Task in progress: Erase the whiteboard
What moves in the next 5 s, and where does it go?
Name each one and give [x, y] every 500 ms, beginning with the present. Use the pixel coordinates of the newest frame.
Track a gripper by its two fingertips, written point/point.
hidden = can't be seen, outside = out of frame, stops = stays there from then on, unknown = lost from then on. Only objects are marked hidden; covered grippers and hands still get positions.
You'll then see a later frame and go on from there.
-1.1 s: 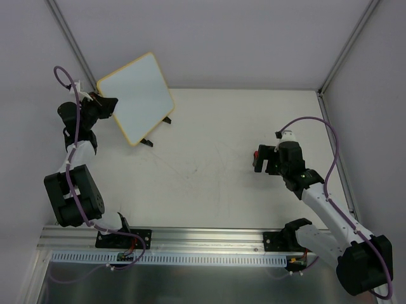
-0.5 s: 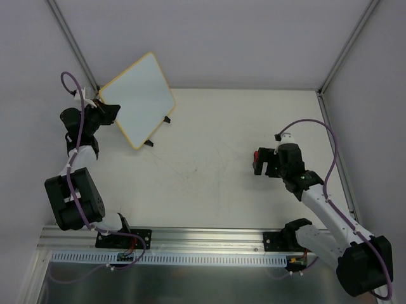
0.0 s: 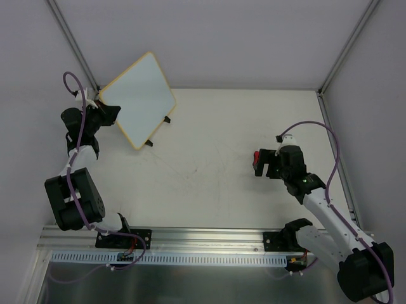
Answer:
yellow-framed whiteboard: [140, 100] [140, 99] [138, 99] [136, 97] [135, 96] [135, 99] [133, 103] [131, 104] [129, 106] stops
robot's left gripper: [116, 108]/[117, 108] [114, 108]/[115, 108] [111, 109]/[114, 108] [108, 104]/[112, 104] [107, 107]/[112, 107] [108, 118]/[112, 117] [107, 123]/[112, 123] [106, 126]/[111, 125] [101, 129]/[108, 127] [94, 135]/[106, 133] [88, 137]/[107, 134]
robot's right gripper: [255, 166]/[275, 167] [254, 167]/[274, 168] [254, 171]/[274, 171] [252, 174]/[271, 174] [250, 174]/[270, 174] [251, 174]/[270, 174] [250, 173]/[269, 173] [250, 175]/[270, 175] stops

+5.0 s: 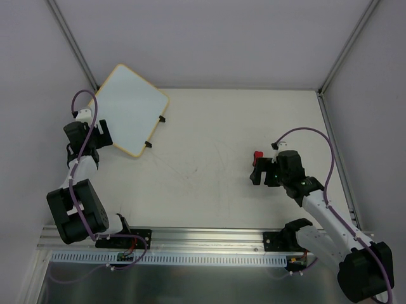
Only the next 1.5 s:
robot's left gripper: [88, 137]/[107, 134] [85, 142]/[108, 138] [80, 133]/[104, 126] [63, 102]/[99, 101]
robot's right gripper: [251, 176]/[270, 176] [252, 176]/[271, 176] [260, 157]/[282, 158] [321, 112]/[358, 114]

